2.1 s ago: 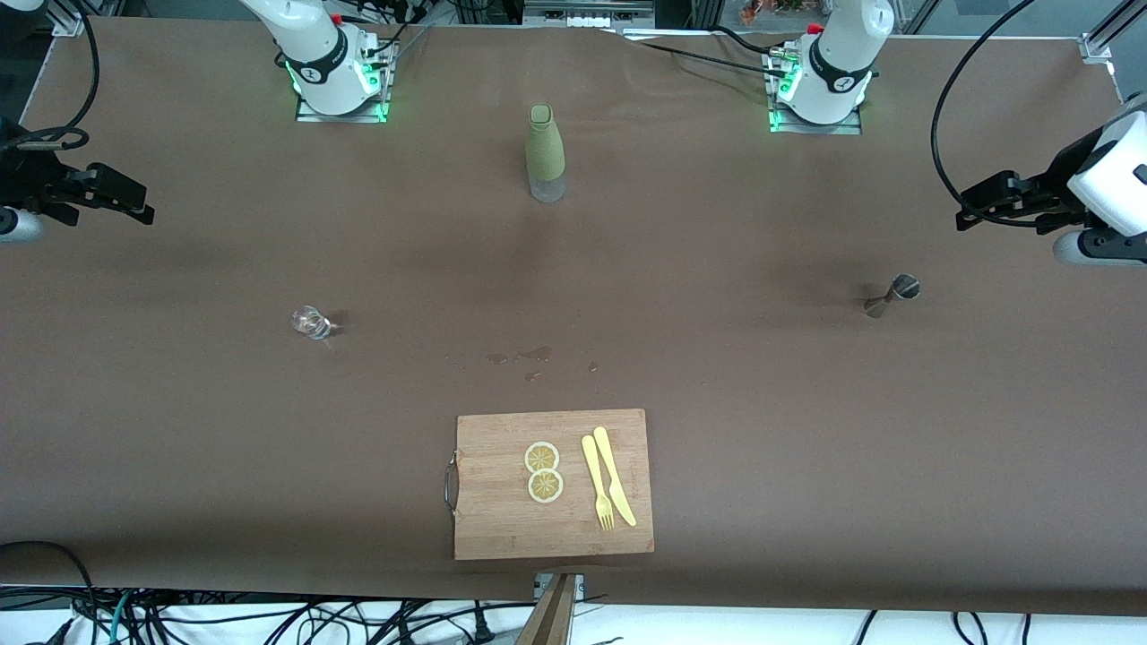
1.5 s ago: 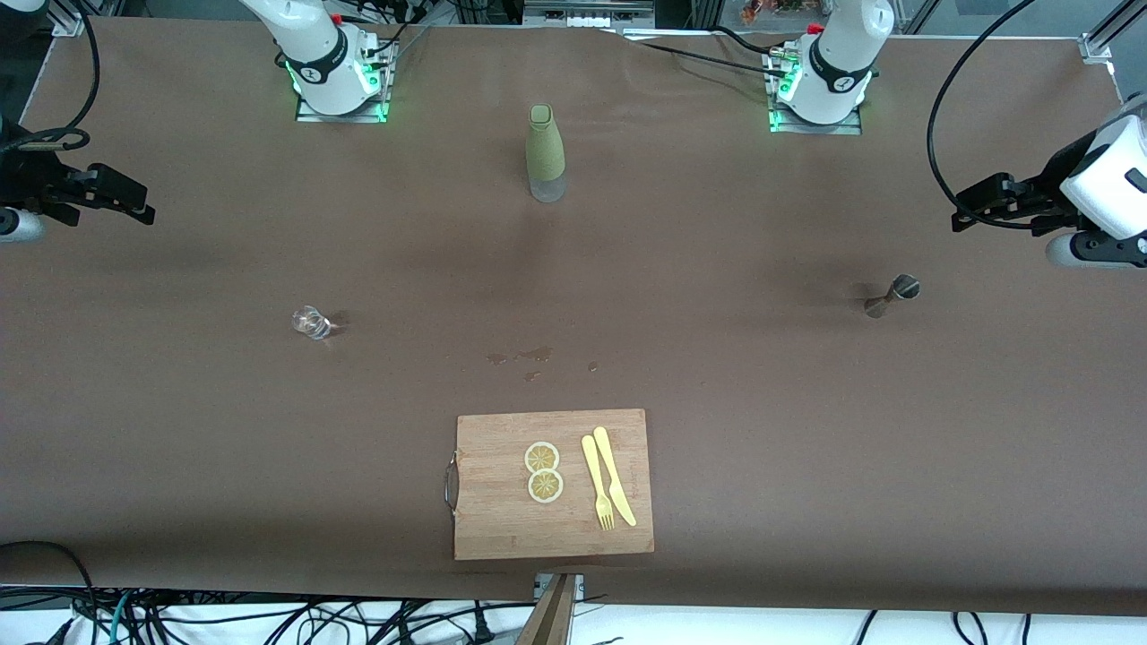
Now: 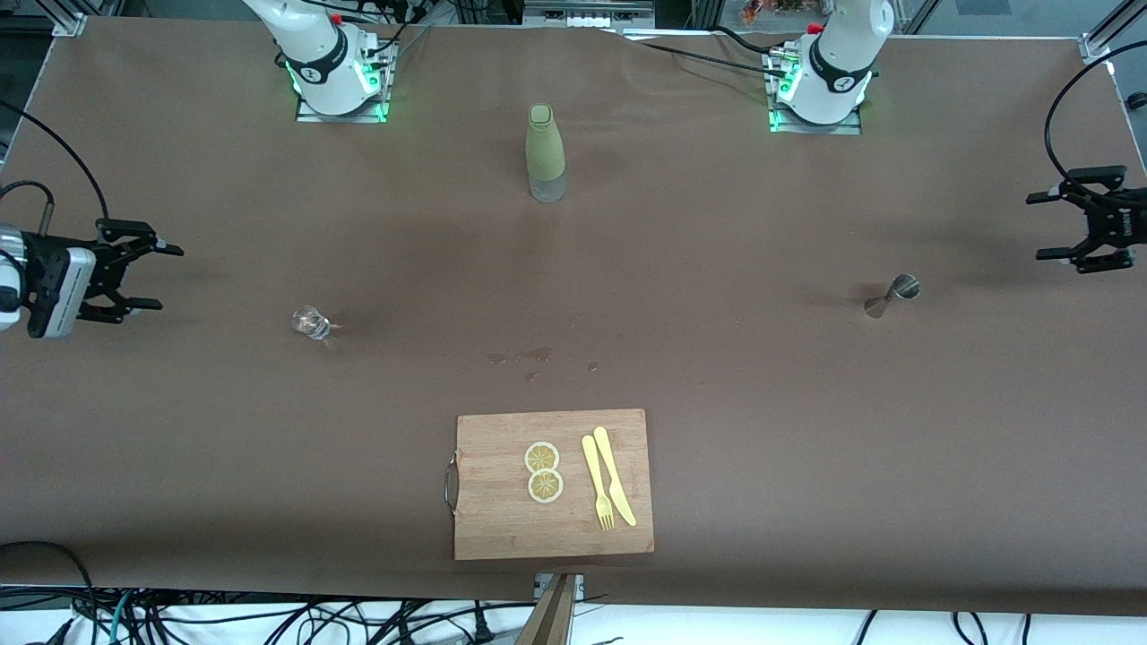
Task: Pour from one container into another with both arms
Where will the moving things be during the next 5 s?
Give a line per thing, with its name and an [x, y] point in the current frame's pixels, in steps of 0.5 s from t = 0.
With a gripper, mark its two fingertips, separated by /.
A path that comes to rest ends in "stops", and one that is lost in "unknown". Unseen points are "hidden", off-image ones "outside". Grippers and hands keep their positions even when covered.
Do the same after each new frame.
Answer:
small clear glass cup: [314, 324] [314, 324] [314, 324] [314, 324] [314, 324] [324, 327] [338, 331] [351, 334] [412, 344] [490, 357] [544, 354]
metal jigger: [891, 296] [891, 296] [891, 296] [891, 296] [891, 296] [887, 296] [882, 297] [878, 297] [804, 315] [705, 339] [648, 347]
robot's left gripper: [1030, 202]/[1040, 253] [983, 225]/[984, 276] [922, 264]/[930, 308] [893, 274]/[902, 318] [889, 278]/[896, 323] [886, 279]/[894, 322] [881, 291]/[884, 309] [876, 295]/[878, 305] [823, 315]/[823, 325] [702, 339]/[701, 350] [637, 342]/[636, 352]
robot's right gripper: [158, 302]/[179, 253] [213, 331]/[218, 280] [274, 346]/[276, 300] [317, 347]/[316, 303] [335, 344]/[334, 305] [340, 325]/[340, 318] [338, 328]/[338, 322] [375, 336]/[375, 330] [434, 345]/[432, 338] [519, 366]/[519, 359] [575, 362]/[575, 354]

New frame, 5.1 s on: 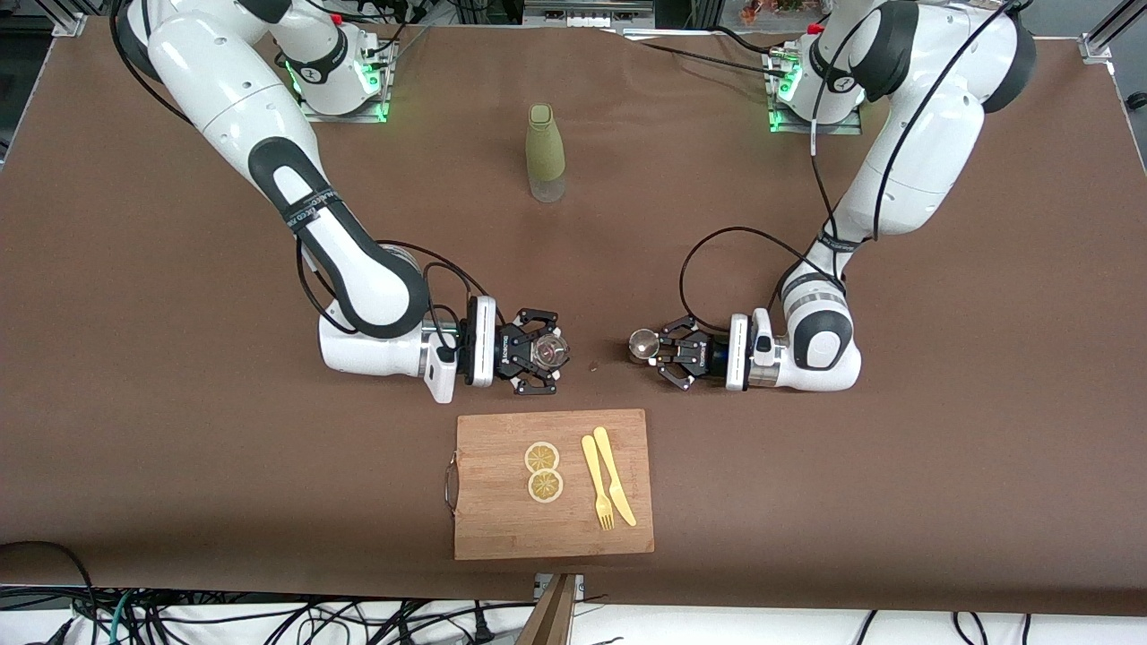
small clear glass cup: [550, 353] [570, 350] [576, 345] [578, 340] [584, 336] [584, 335] [584, 336] [585, 337] [586, 337] [554, 335] [464, 341]
metal jigger: [642, 348] [613, 348] [608, 350] [607, 351] [606, 351] [606, 351] [606, 351] [606, 352] [606, 353] [613, 357] [662, 368]
robot's left gripper: [635, 343]/[634, 354] [606, 343]/[605, 354] [602, 347]/[601, 358] [600, 347]/[599, 358] [599, 347]/[598, 358] [599, 347]/[598, 358] [599, 348]/[598, 359] [600, 348]/[599, 359] [600, 348]/[599, 359] [605, 352]/[604, 363] [650, 366]/[649, 377]
robot's right gripper: [577, 361]/[577, 353] [594, 360]/[594, 353] [597, 357]/[598, 350] [597, 353]/[598, 346] [602, 349]/[602, 342] [602, 350]/[602, 343] [601, 352]/[601, 345] [601, 352]/[601, 345] [606, 349]/[606, 342] [577, 343]/[577, 336] [496, 344]/[495, 336]

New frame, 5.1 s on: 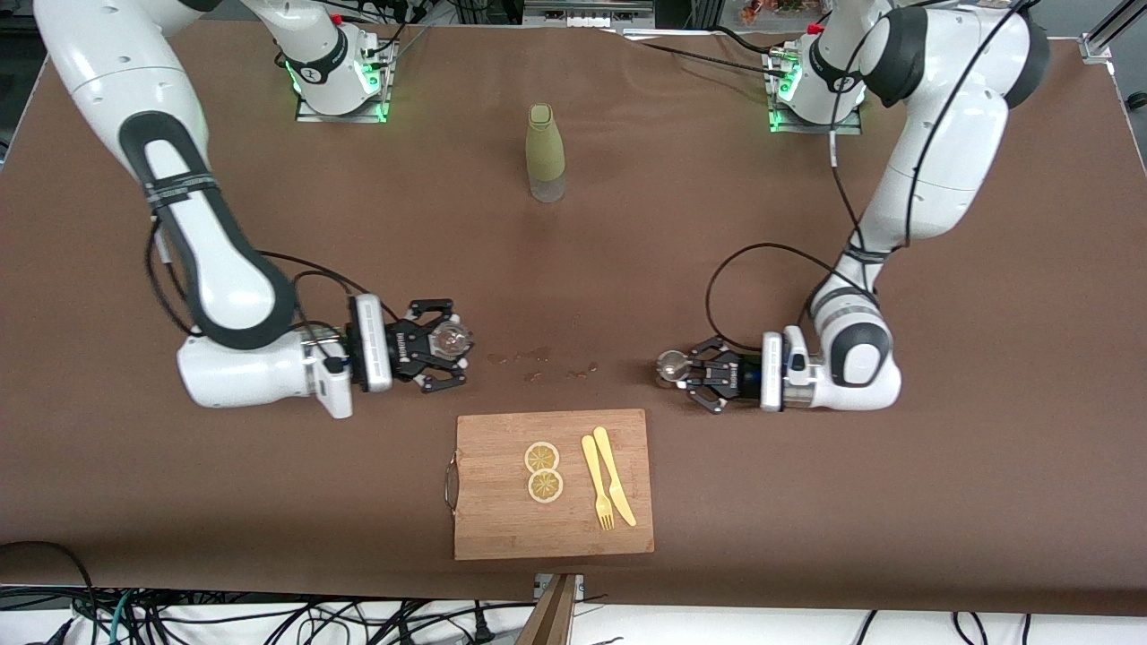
small clear glass cup: [452, 342] [349, 347] [292, 337] [286, 327] [290, 325] stops
metal jigger: [668, 369] [774, 351] [852, 330] [887, 318] stops
robot's left gripper: [662, 366]/[661, 378] [766, 349]/[765, 360] [849, 326]/[849, 337] [885, 313]/[885, 323] [878, 311]/[878, 321] [874, 313]/[875, 323] [877, 310]/[879, 337] [921, 310]/[918, 358] [974, 294]/[969, 342] [974, 263]/[994, 302] [951, 220]/[1003, 252]
robot's right gripper: [484, 344]/[483, 336] [379, 351]/[378, 344] [326, 340]/[326, 333] [316, 327]/[316, 321] [325, 328]/[325, 322] [325, 335]/[325, 317] [284, 344]/[286, 300] [217, 337]/[218, 289] [154, 317]/[164, 269] [119, 287]/[150, 248] [120, 238]/[181, 223]

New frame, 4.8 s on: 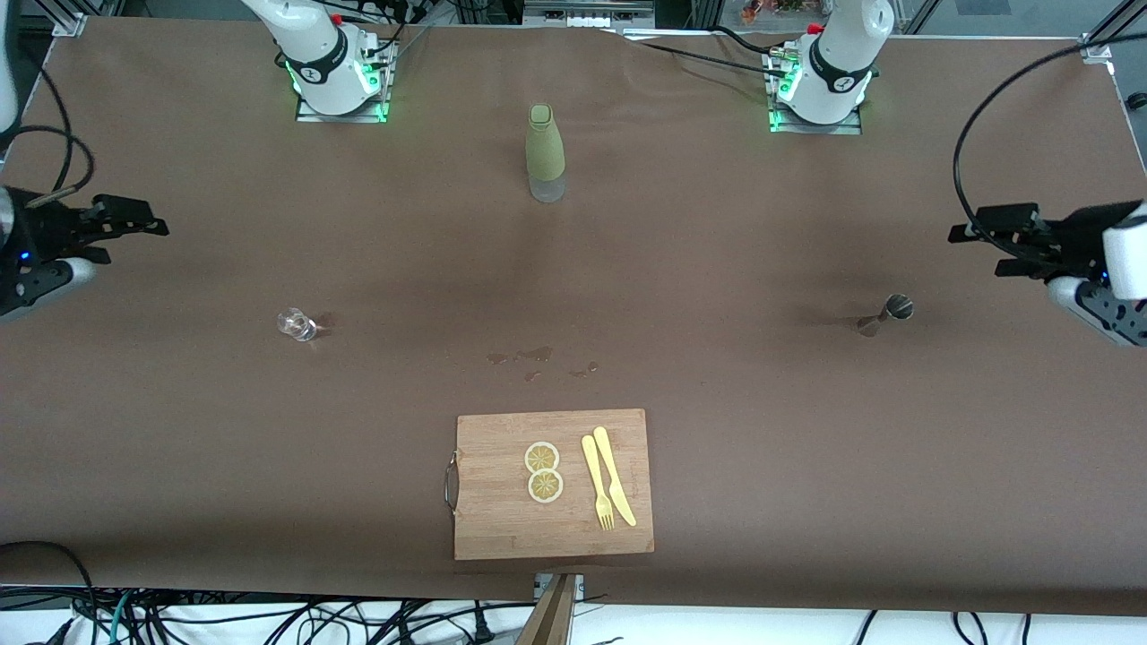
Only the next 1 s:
robot's left gripper: [953, 234]/[996, 265] [987, 225]/[1051, 253] [960, 227]/[1035, 231]
robot's right gripper: [109, 256]/[163, 230] [104, 222]/[169, 228] [86, 225]/[153, 232]

